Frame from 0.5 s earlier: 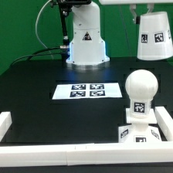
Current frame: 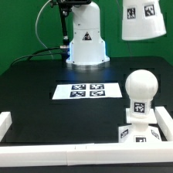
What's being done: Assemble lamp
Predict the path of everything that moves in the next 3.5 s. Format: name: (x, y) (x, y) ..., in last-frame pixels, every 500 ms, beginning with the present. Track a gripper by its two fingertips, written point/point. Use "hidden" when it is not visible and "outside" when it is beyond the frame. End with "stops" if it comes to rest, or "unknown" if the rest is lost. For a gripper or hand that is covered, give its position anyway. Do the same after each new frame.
white lamp shade: (143, 15) (139, 17) (135, 19) (131, 22) (133, 44) (133, 73) (132, 94) (132, 97)
white lamp bulb: (141, 91) (141, 91) (141, 91) (141, 91) (138, 92) (133, 92) stops
white lamp base: (140, 130) (140, 130) (140, 130) (140, 130) (137, 130) (132, 131) stops
gripper: outside outside (110, 1)/(112, 1) outside (113, 21)/(116, 21) (119, 53)/(121, 53) (109, 58)/(125, 59) (87, 38)/(126, 39)

